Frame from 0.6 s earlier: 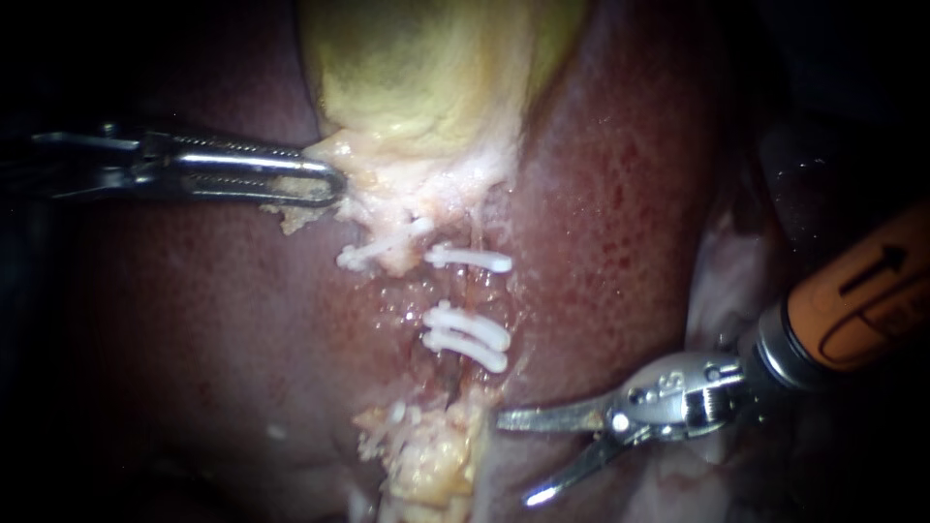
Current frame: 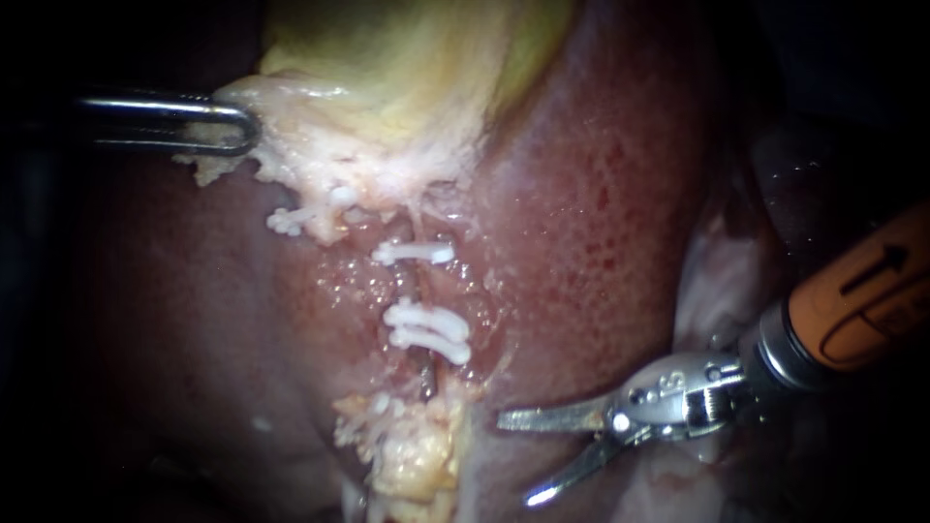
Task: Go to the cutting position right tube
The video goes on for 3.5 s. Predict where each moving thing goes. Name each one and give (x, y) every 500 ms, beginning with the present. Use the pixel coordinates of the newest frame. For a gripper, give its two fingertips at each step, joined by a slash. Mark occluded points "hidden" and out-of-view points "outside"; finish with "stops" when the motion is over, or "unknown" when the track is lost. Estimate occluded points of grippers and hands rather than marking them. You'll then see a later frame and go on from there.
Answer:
thin tube with white clips: (420, 299) (414, 298) (408, 296) (413, 296) (415, 297) (413, 298) (407, 302) (403, 307)
right gripper: (497, 418)/(525, 501) (485, 359)/(497, 437) (474, 299)/(469, 373) (427, 290)/(414, 343) (394, 292)/(385, 346) (363, 285)/(365, 356) (333, 288)/(323, 353) (308, 298)/(315, 372)

